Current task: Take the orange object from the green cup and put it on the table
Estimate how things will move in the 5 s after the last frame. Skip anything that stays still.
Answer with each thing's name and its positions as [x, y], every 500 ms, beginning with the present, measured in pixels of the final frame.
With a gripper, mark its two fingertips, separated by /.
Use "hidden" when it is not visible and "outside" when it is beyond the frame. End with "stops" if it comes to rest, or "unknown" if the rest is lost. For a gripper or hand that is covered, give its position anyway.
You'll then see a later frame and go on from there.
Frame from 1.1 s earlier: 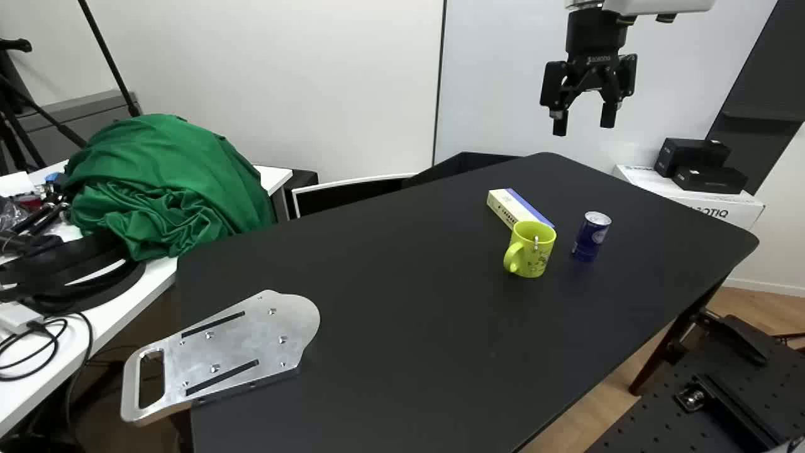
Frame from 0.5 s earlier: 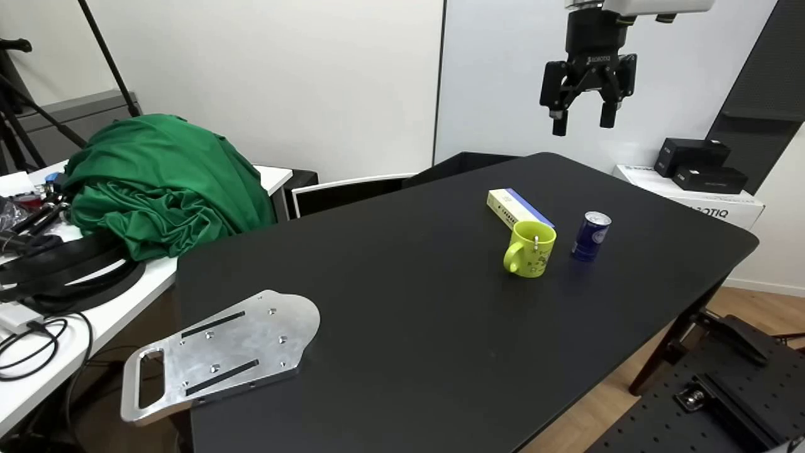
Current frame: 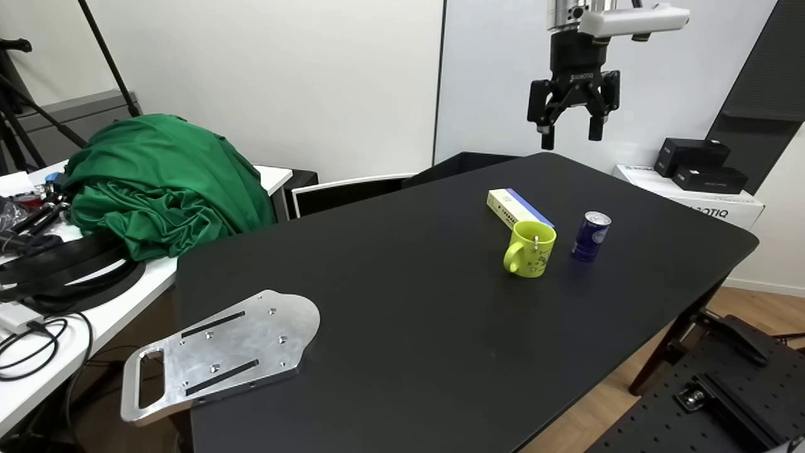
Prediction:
thin orange stick with a pale tip: [533, 252] [533, 252] [533, 252] [533, 252] [533, 252] [533, 251] [526, 242] [518, 233] [490, 218] [463, 203] [434, 214]
green mug: [531, 249] [531, 249] [531, 249] [531, 249] [531, 249] [531, 249] [526, 247] [521, 245] [510, 243] [499, 241] [492, 239]
gripper: [592, 139]/[549, 148] [570, 179]/[527, 189] [549, 205]/[506, 210] [549, 225]/[506, 229] [554, 234]/[511, 239] [548, 243]/[520, 245] [535, 245]/[530, 246] [522, 228]/[517, 229] [501, 204]/[496, 205] [479, 177]/[474, 177] [449, 223]/[445, 224]

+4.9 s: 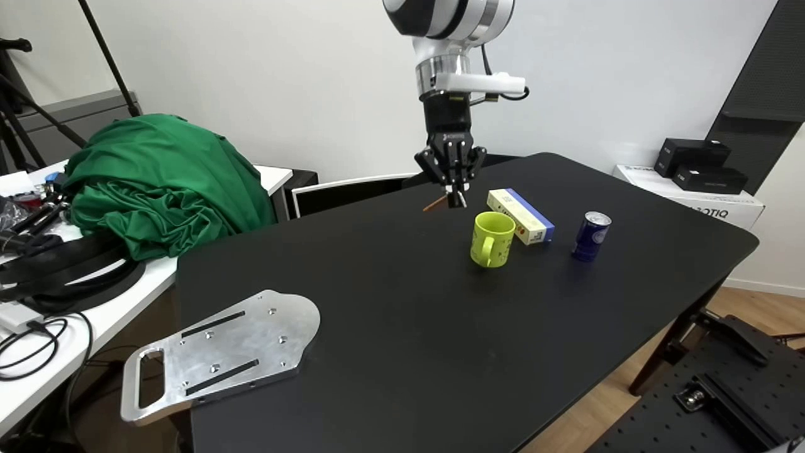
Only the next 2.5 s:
thin orange stick with a pale tip: [441, 200] [417, 245] [411, 267] [414, 277] [420, 287] [423, 292]
gripper: [459, 206]/[454, 207] [432, 261]/[428, 263] [430, 284]/[426, 285] [434, 296]/[431, 298] [441, 308]/[437, 310] [449, 312]/[437, 318]

